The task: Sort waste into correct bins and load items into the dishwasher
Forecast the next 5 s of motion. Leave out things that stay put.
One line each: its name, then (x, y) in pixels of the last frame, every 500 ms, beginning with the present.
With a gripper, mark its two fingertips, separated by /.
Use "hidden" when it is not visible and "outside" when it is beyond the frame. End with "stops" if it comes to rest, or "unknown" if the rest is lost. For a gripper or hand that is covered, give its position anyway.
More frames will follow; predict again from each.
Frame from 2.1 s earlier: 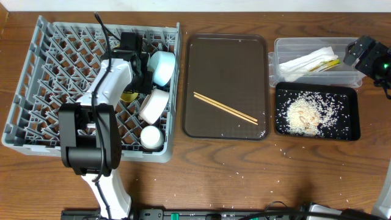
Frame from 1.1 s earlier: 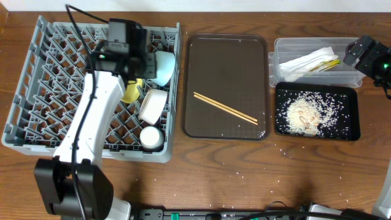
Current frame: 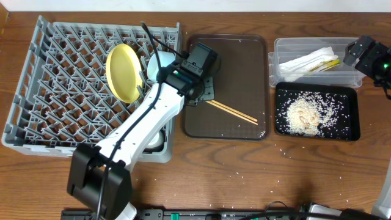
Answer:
left gripper: (185, 93)/(206, 99) (188, 94)/(208, 99) (193, 95)/(212, 99) (200, 99)/(217, 100) (207, 103)/(222, 98) (208, 104)/(222, 98) (208, 104)/(223, 98) (209, 102)/(224, 97) (213, 111)/(231, 96) (216, 99)/(235, 95) (215, 95)/(232, 92)

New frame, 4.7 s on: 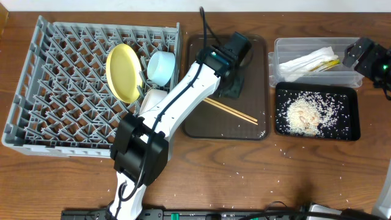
wooden chopstick: (225, 106) (225, 106) (225, 106) (225, 106) (226, 106) (226, 106) (226, 105) (226, 105) (228, 104) (226, 100) (204, 96)
wooden chopstick: (225, 110) (225, 110) (225, 110) (225, 110) (225, 111) (224, 112) (222, 114) (219, 114) (209, 108) (200, 103) (200, 103)
left gripper: (216, 92)/(236, 94) (214, 96)/(229, 91) (213, 103)/(226, 93) (214, 104)/(225, 95) (215, 104)/(223, 97) (217, 104)/(223, 99) (219, 102)/(224, 98) (221, 100)/(225, 98) (225, 98)/(228, 97) (224, 92)/(228, 92) (203, 83)/(207, 83)

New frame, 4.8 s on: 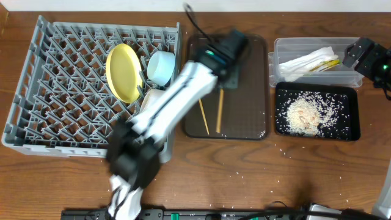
wooden chopstick: (221, 96) (178, 95) (136, 94) hidden (138, 92) stops
wooden chopstick: (200, 103) (200, 103) (200, 103) (200, 103) (200, 103) (200, 103) (200, 97) (178, 95) (143, 100) (135, 109) (135, 114)
left gripper: (220, 86)/(224, 86) (177, 79)/(181, 79) (134, 73)/(139, 73) (180, 78)/(192, 81) (193, 95)/(206, 95) (195, 97)/(204, 95) (198, 89)/(202, 89) (177, 83)/(181, 84) (143, 82)/(147, 82) (135, 93)/(146, 94) (132, 110)/(149, 112)

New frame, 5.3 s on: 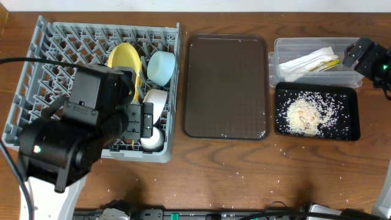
left gripper: (129, 122)/(147, 123) (92, 91)/(127, 92) (93, 120)/(130, 118) (95, 131)/(133, 130) (98, 128)/(133, 130) stops
right gripper: (345, 63)/(349, 48) (345, 63)/(349, 48) (345, 63)/(349, 48) (345, 63)/(349, 48) (345, 63)/(349, 48) (345, 63)/(349, 48) (345, 63)/(349, 48) (333, 73)/(341, 56) (317, 82)/(354, 87) (297, 120)/(332, 125) (289, 124)/(323, 125)

